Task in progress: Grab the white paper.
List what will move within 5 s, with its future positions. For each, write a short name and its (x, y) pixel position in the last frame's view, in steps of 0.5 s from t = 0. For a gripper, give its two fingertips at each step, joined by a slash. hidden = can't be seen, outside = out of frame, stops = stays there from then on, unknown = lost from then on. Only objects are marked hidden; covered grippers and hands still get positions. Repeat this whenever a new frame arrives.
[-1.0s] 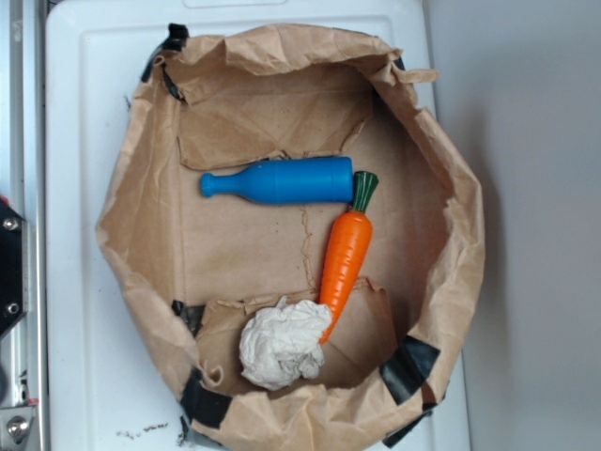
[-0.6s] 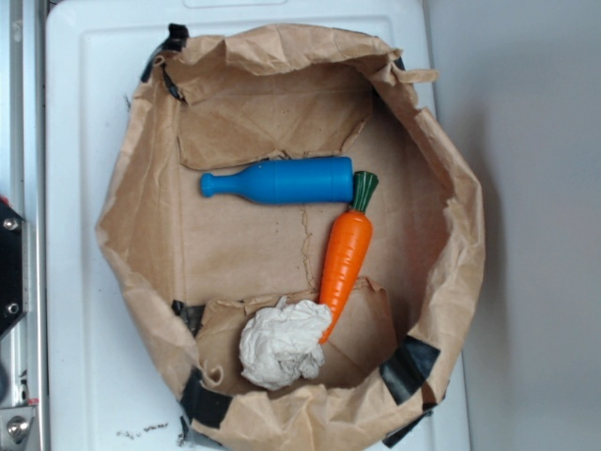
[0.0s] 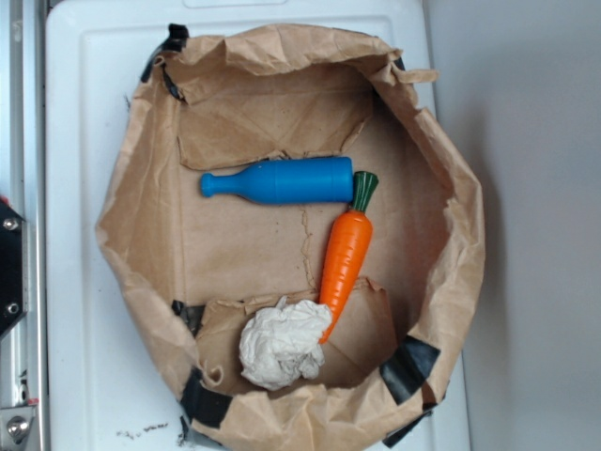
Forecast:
crumpled white paper: (283, 343) (283, 343) (283, 343) (283, 343) (283, 343) (283, 343) (283, 343) (285, 343) (286, 343) (263, 295) (240, 246)
black robot gripper: outside outside outside (225, 308)/(214, 225) (275, 308)/(267, 226) (244, 330)/(234, 250) (270, 342)/(259, 269) (288, 343)/(272, 287) (306, 344)/(286, 305) (294, 298)/(274, 263) (276, 252)/(257, 213)

